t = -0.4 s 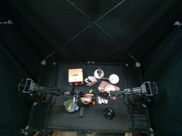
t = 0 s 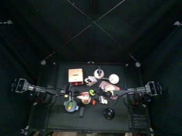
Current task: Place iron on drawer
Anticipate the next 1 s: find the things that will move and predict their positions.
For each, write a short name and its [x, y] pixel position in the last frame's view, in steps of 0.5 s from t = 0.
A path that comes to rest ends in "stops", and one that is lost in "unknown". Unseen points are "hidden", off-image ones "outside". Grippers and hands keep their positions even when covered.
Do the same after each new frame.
white and red toy iron: [84, 96] [78, 83] [75, 75]
robot's left gripper: [80, 93] [74, 82] [71, 74]

